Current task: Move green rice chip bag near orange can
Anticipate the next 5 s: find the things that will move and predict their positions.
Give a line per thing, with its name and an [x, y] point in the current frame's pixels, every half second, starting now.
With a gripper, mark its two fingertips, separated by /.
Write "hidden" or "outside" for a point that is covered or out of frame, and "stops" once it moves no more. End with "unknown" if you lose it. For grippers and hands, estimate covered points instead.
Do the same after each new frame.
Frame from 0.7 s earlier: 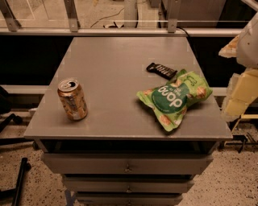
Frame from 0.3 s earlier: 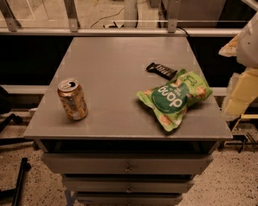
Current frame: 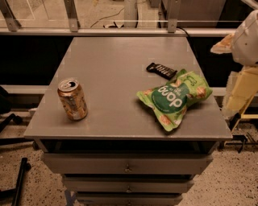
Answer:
green rice chip bag: [175, 98] [175, 98] [175, 98] [175, 98] [175, 98] [176, 97] [177, 96] [173, 86] [168, 76] [158, 68] [137, 68]
robot gripper: [211, 51]/[226, 117] [191, 55]/[220, 113] [174, 64]/[211, 113] [163, 74]/[204, 117] [163, 82]/[202, 122] [171, 83]/[196, 110] [179, 85]/[190, 99] [174, 74]/[185, 88] [169, 63]/[179, 76] [158, 55]/[169, 67] [137, 57]/[150, 66]

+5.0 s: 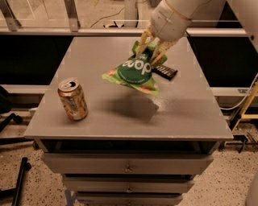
green rice chip bag: [137, 68] [125, 76] [118, 79] [112, 81] [108, 86] [104, 91] [107, 97] [109, 102] [106, 101] [103, 103] [103, 105]
robot gripper: [137, 57]/[150, 66] [123, 65]/[139, 71] [115, 68]/[132, 73] [110, 70]/[127, 75] [103, 76]/[121, 79] [99, 81]/[117, 83] [102, 88]/[120, 90] [104, 92]/[123, 95] [102, 92]/[120, 95] [97, 88]/[117, 96] [87, 77]/[127, 99]

